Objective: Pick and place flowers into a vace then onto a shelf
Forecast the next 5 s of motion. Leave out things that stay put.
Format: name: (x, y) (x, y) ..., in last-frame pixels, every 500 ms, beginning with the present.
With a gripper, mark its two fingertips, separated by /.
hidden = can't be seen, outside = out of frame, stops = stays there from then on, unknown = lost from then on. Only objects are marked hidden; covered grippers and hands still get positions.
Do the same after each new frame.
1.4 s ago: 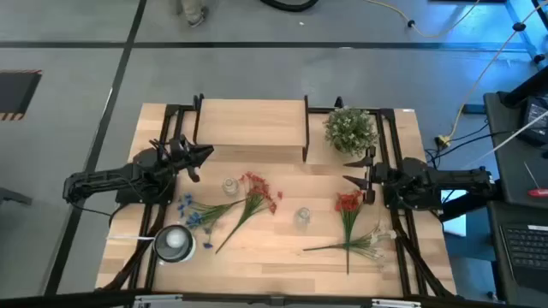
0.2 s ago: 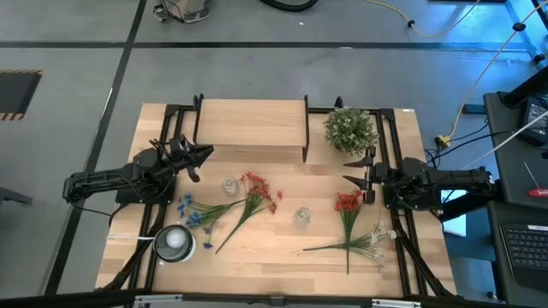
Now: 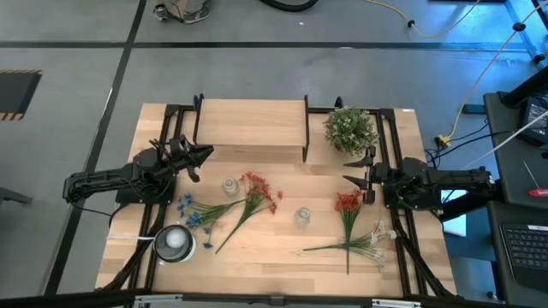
red flower bunch: (349, 217) (349, 217) (349, 217) (349, 217) (349, 217) (349, 217) (352, 218) (356, 220) (352, 214) (338, 196) (326, 176)
white flower bunch: (360, 246) (360, 246) (360, 246) (360, 246) (360, 246) (360, 246) (361, 246) (362, 247) (358, 244) (345, 236) (338, 236)
robot's right gripper: (343, 176)/(344, 166) (343, 176)/(344, 166) (344, 173)/(343, 166) (347, 154)/(348, 147) (332, 178)/(340, 174) (345, 224)/(355, 223) (341, 231)/(350, 230) (343, 234)/(353, 232) (351, 234)/(357, 233) (337, 215)/(338, 215) (325, 182)/(325, 182)

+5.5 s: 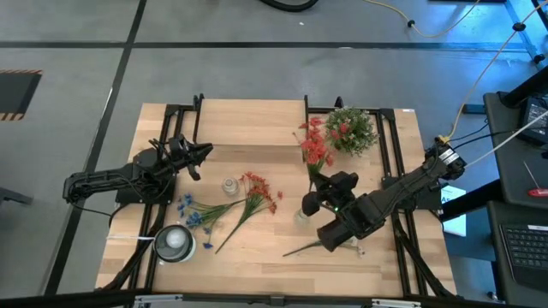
red flower bunch: (316, 159) (301, 169) (298, 184) (297, 189) (296, 193) (302, 194) (302, 191) stops
robot's left gripper: (212, 145)/(213, 147) (212, 145)/(213, 147) (212, 145)/(213, 147) (213, 145)/(213, 147) (213, 145)/(213, 147) (213, 145)/(213, 147) (213, 147)/(214, 149) (212, 149)/(212, 152) (228, 160)/(225, 170) (252, 199)/(251, 208) (244, 216)/(248, 224)
robot's right gripper: (312, 174)/(312, 174) (302, 185)/(302, 185) (300, 198)/(300, 198) (300, 201)/(301, 201) (301, 209)/(305, 205) (307, 212)/(315, 206) (324, 214)/(332, 209) (346, 207)/(354, 203) (355, 196)/(362, 191) stops

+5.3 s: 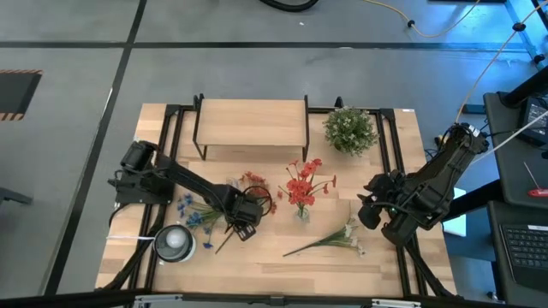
orange-red flower bunch: (253, 203) (259, 201) (265, 200) (260, 176) (275, 153) (299, 158) (312, 173) (315, 178) (321, 183) (348, 186) (366, 194)
robot's left gripper: (237, 219)/(242, 225) (235, 221)/(238, 224) (247, 225)/(247, 225) (240, 199)/(240, 199) (264, 173)/(264, 173) (303, 189)/(303, 190) (315, 199)/(314, 200) (316, 203)/(316, 204) (316, 203)/(316, 204) (312, 192)/(308, 200) (281, 162)/(279, 172)
robot's right gripper: (358, 196)/(364, 189) (358, 196)/(364, 189) (358, 196)/(364, 189) (358, 196)/(364, 189) (353, 199)/(358, 190) (348, 206)/(348, 193) (332, 204)/(334, 186) (309, 208)/(312, 188) (310, 198)/(310, 195) (316, 194)/(316, 193) (346, 193)/(346, 193)

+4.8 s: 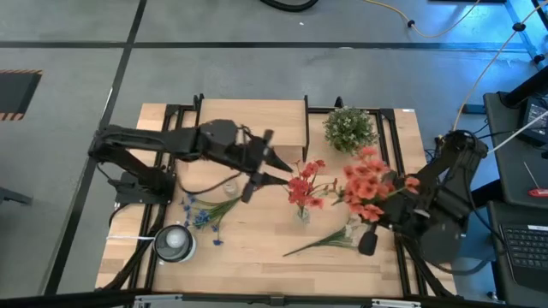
red flower bunch: (305, 188) (305, 188) (305, 188) (307, 189) (310, 191) (313, 194) stops
orange-red flower bunch: (367, 188) (363, 202) (330, 206) (313, 206) (303, 206) stops
robot's left gripper: (292, 171)/(289, 182) (276, 161)/(274, 171) (273, 166)/(271, 175) (268, 170)/(266, 179) (265, 177)/(263, 186) (265, 178)/(262, 187) (265, 178)/(262, 187) (264, 178)/(261, 187) (253, 181)/(250, 189) (247, 182)/(245, 190) (247, 182)/(245, 190)
robot's right gripper: (341, 194)/(341, 194) (337, 205)/(337, 204) (314, 207)/(314, 207) (302, 210)/(303, 210) (298, 211)/(298, 210) (296, 213)/(300, 208) (294, 219)/(303, 210) (299, 234)/(310, 222) (311, 246)/(322, 234) (312, 229)/(325, 221) (311, 229)/(324, 221)

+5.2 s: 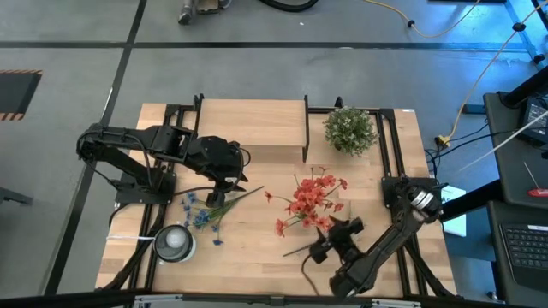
red flower bunch: (314, 193) (314, 193) (314, 193) (314, 191) (313, 181) (311, 136) (309, 84) (306, 83) stops
orange-red flower bunch: (305, 208) (305, 208) (305, 207) (303, 205) (301, 193) (292, 143) (290, 89) (290, 89) (287, 93) stops
clear glass vase: (302, 217) (302, 217) (302, 217) (302, 217) (302, 211) (298, 177) (292, 125) (289, 118) stops
robot's left gripper: (247, 182)/(245, 190) (247, 182)/(245, 190) (247, 182)/(246, 190) (247, 182)/(246, 190) (247, 182)/(246, 190) (241, 180)/(240, 188) (235, 175)/(233, 183) (235, 172)/(234, 180) (236, 170)/(235, 178) stops
robot's right gripper: (317, 224)/(330, 216) (316, 225)/(324, 213) (308, 223)/(316, 211) (300, 220)/(308, 207) (299, 219)/(303, 212) (297, 169)/(302, 165) (289, 115)/(293, 111) (285, 114)/(289, 110) (283, 115)/(287, 112) (282, 117)/(288, 111) (282, 118)/(292, 108)

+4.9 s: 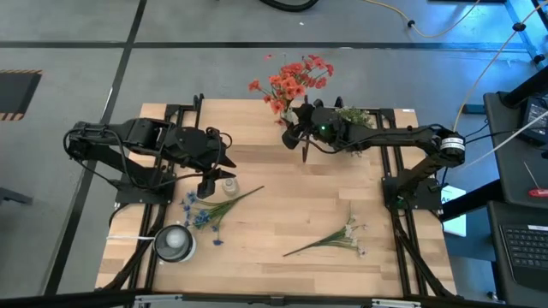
blue flower bunch: (213, 211) (213, 211) (213, 211) (213, 211) (213, 211) (213, 211) (220, 206) (217, 168) (218, 144) (225, 145) (229, 153)
robot's left gripper: (236, 167)/(236, 175) (234, 171)/(233, 179) (227, 186)/(227, 194) (218, 199)/(220, 205) (216, 204)/(219, 210) (216, 210)/(217, 213) (223, 207)/(223, 208) (222, 169)/(222, 169) (228, 139)/(228, 139) (235, 153)/(235, 153) (239, 162)/(238, 162)
robot's right gripper: (281, 118)/(290, 109) (288, 132)/(299, 121) (293, 160)/(301, 147) (293, 167)/(300, 153) (294, 173)/(302, 159) (294, 173)/(302, 159) (294, 173)/(302, 159) (295, 173)/(302, 159) (286, 168)/(293, 155) (260, 178)/(264, 162) (239, 183)/(242, 168)

